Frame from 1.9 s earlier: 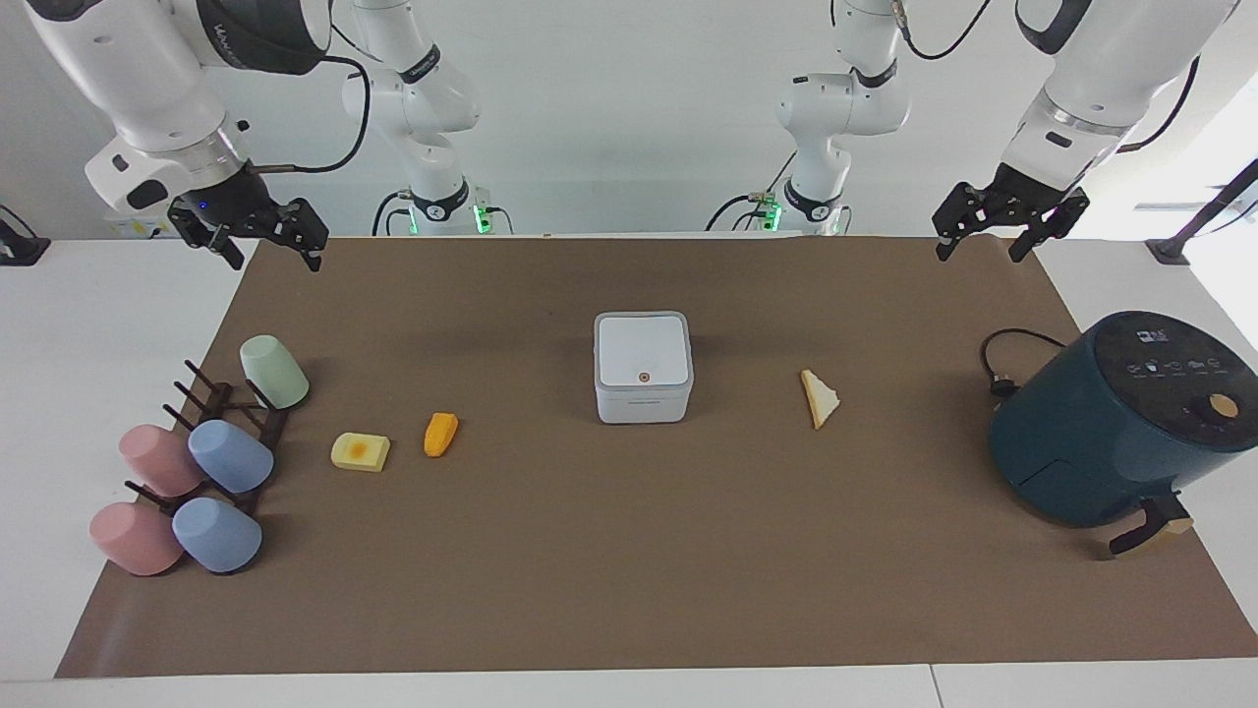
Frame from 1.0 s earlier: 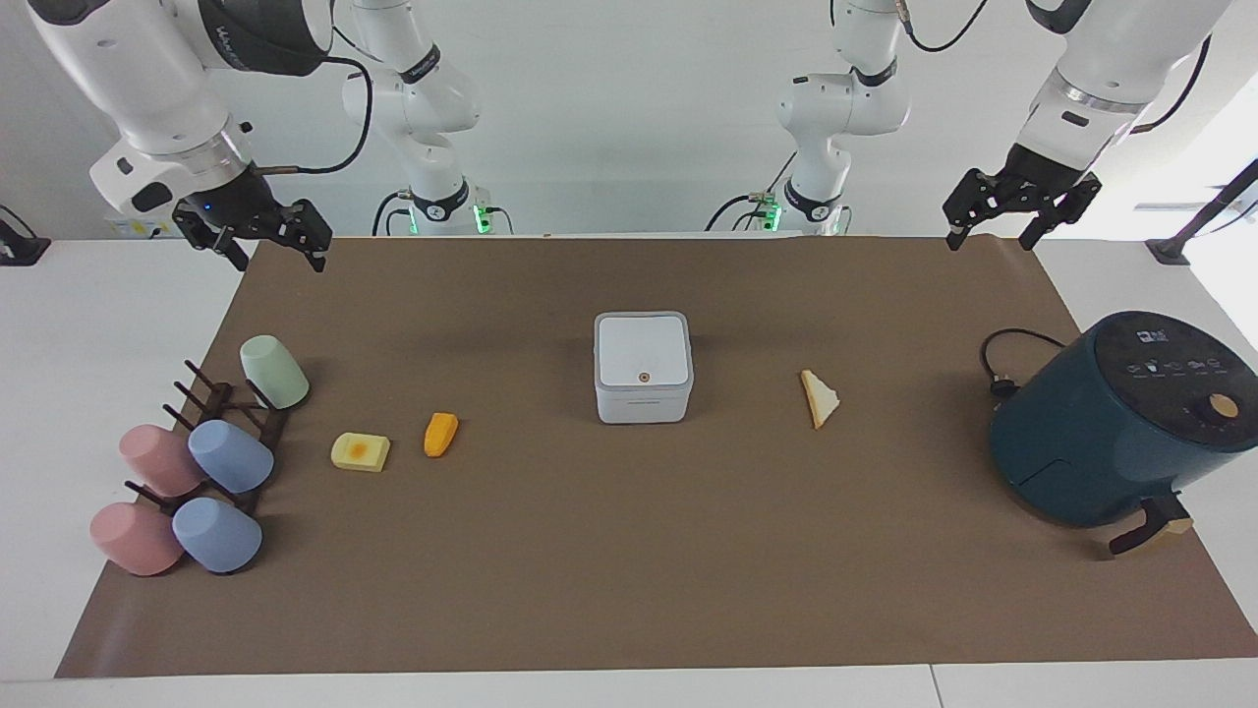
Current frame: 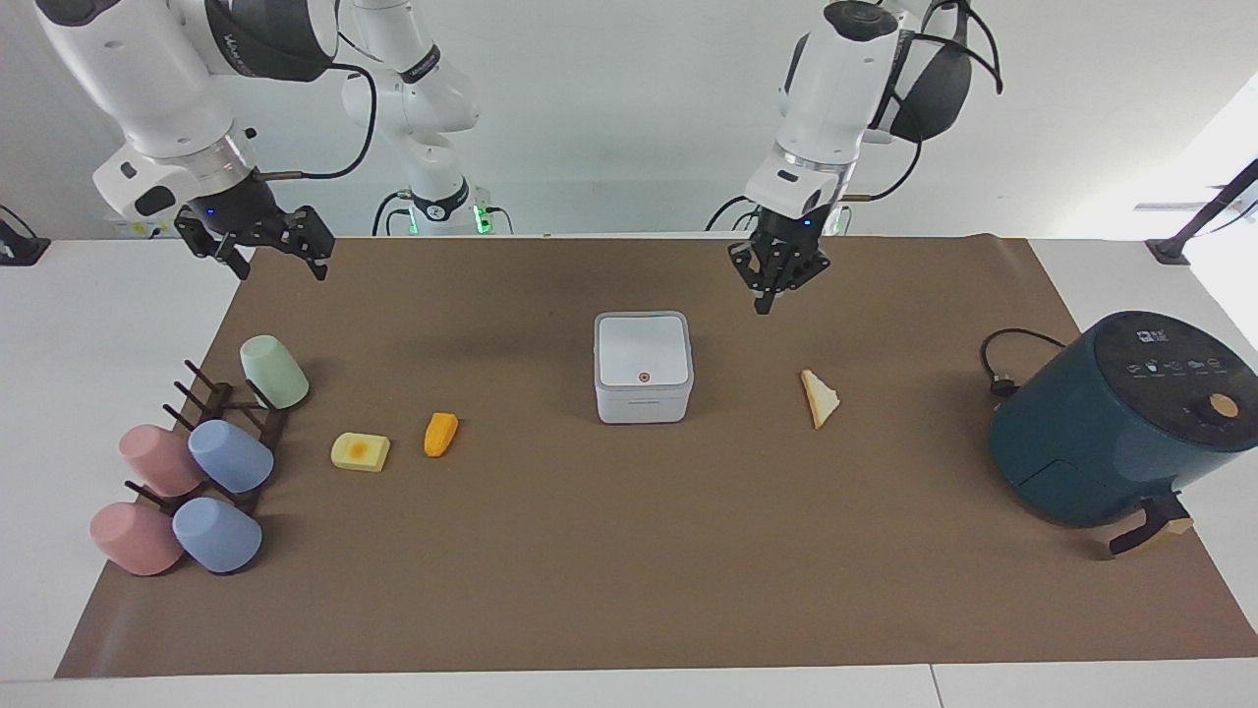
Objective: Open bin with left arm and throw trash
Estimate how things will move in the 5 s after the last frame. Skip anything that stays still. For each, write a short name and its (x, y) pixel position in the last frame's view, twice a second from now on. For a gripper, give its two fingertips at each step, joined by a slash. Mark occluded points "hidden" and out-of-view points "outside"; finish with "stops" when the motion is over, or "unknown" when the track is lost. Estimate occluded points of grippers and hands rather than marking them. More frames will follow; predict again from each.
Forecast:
orange toy corn: (440, 433) (440, 433) (440, 433) (440, 433) (440, 433) (437, 434) (511, 409) (623, 384) (639, 376) stops
triangular bread slice: (818, 399) (818, 399) (818, 399) (818, 399) (818, 399) (818, 399) (818, 399) (818, 399) (818, 402) (824, 395) (787, 369)
robot's left gripper: (764, 311)/(765, 311) (674, 351)/(675, 351) (647, 385)/(648, 385) (644, 375)/(645, 375) (696, 317)/(697, 317) (772, 319)/(793, 320) (788, 354)/(842, 354) (788, 387)/(838, 385) (804, 398)/(824, 395) (816, 390)/(822, 389) (796, 356)/(803, 355)
robot's right gripper: (248, 274)/(320, 274) (316, 355)/(382, 351) (390, 430)/(449, 427) (401, 440)/(454, 439) (413, 432)/(460, 432) (431, 432)/(451, 432) (492, 405)/(514, 406) (630, 379)/(652, 381) (637, 373)/(657, 378) (626, 360)/(668, 379) (502, 401)/(558, 413)

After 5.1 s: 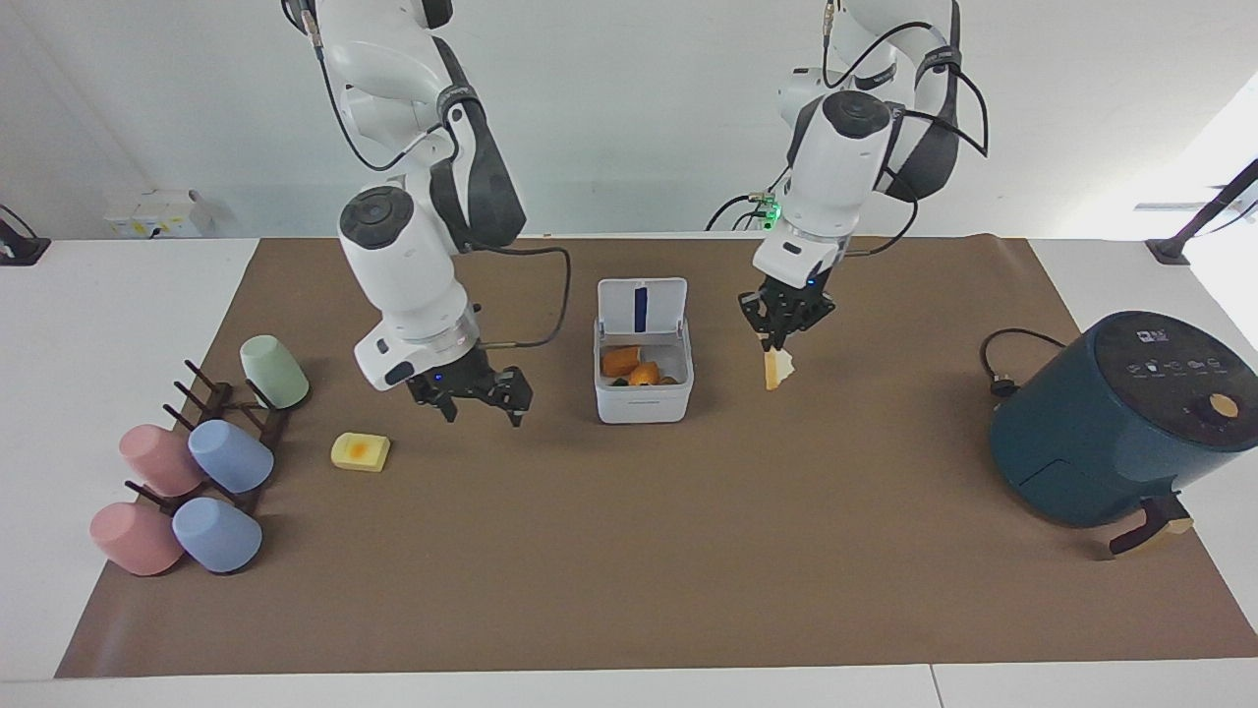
triangular bread slice: (776, 362) (672, 347) (637, 363) stops
yellow cheese block: (360, 452) (360, 452) (358, 454) (358, 454) (387, 436) (549, 394) (640, 368) (655, 368) (657, 369) (644, 368) (637, 370)
robot's left gripper: (767, 349)/(775, 349) (660, 334)/(668, 335) (629, 329)/(670, 336) (703, 316)/(761, 318) (858, 337)/(918, 336) (937, 310)/(999, 307) (970, 271)/(1035, 269) (987, 263)/(1053, 262) stops
robot's right gripper: (457, 417)/(517, 422) (350, 459)/(412, 444) (327, 463)/(383, 453) (339, 460)/(385, 454) (363, 447)/(373, 445) (559, 400)/(566, 401) (645, 368)/(654, 370) (622, 362)/(670, 374) (620, 353)/(675, 365) (607, 348)/(661, 363) (450, 368)/(513, 380)

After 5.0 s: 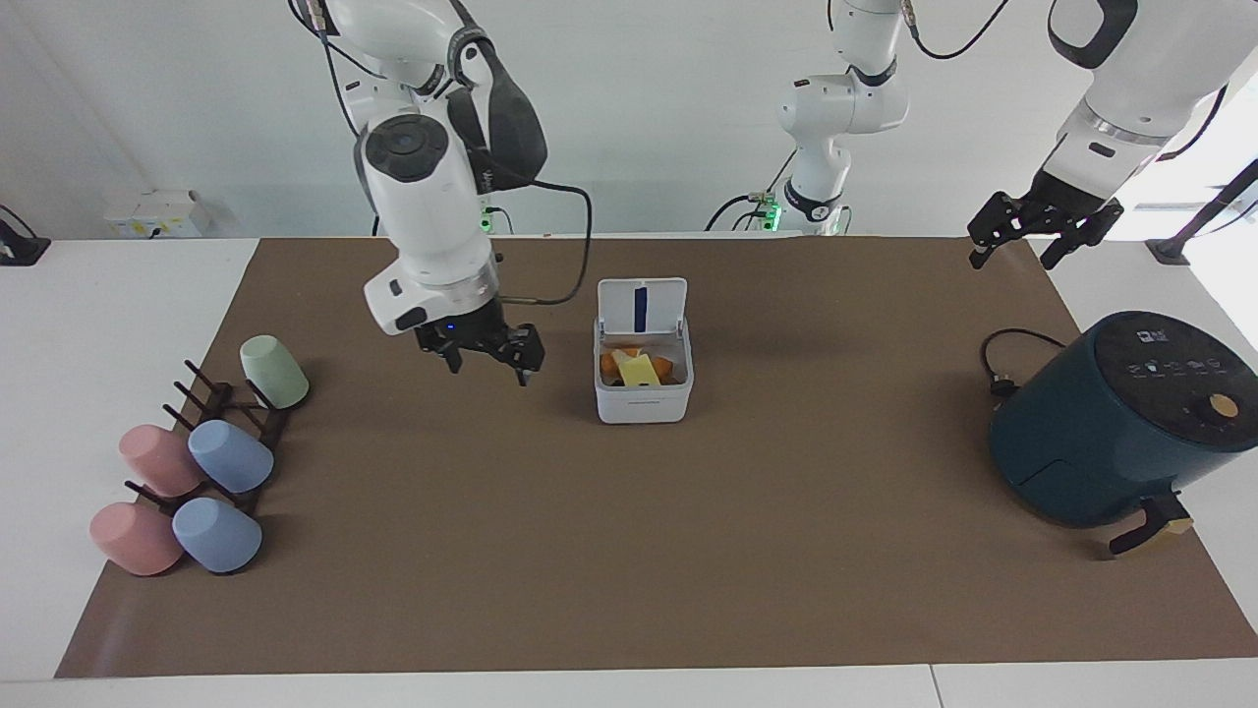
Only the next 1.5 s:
robot's right gripper: (462, 368)/(525, 380) (290, 303)/(360, 311) (260, 275)/(328, 280) (244, 279)/(312, 286)

